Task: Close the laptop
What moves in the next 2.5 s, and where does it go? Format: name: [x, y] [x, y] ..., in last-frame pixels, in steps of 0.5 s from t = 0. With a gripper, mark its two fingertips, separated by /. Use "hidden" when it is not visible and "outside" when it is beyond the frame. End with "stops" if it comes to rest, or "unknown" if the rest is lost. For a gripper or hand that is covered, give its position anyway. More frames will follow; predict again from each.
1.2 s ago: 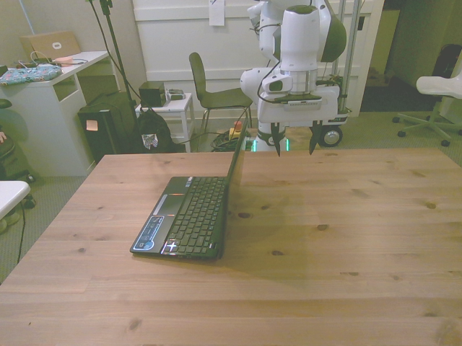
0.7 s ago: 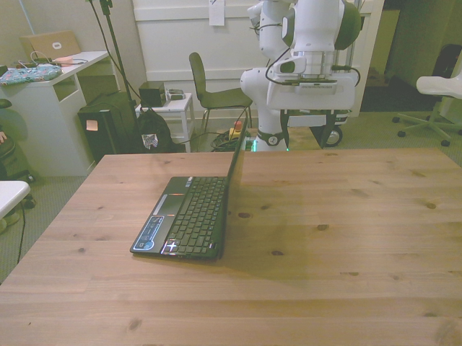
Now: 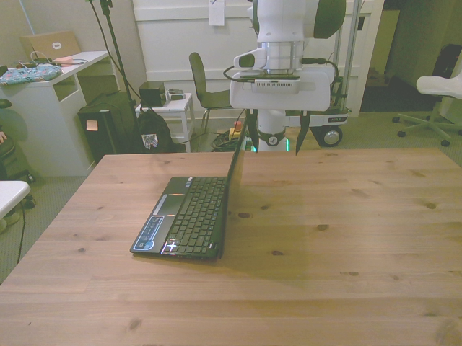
black laptop: [194, 208] [194, 208] [194, 208] [194, 208] [193, 206] [187, 203]
robot gripper: [257, 153]/[296, 155] [260, 158]/[289, 160] [264, 161]/[280, 162] [264, 162]/[267, 162] [233, 161]/[235, 161] [190, 161]/[193, 161]

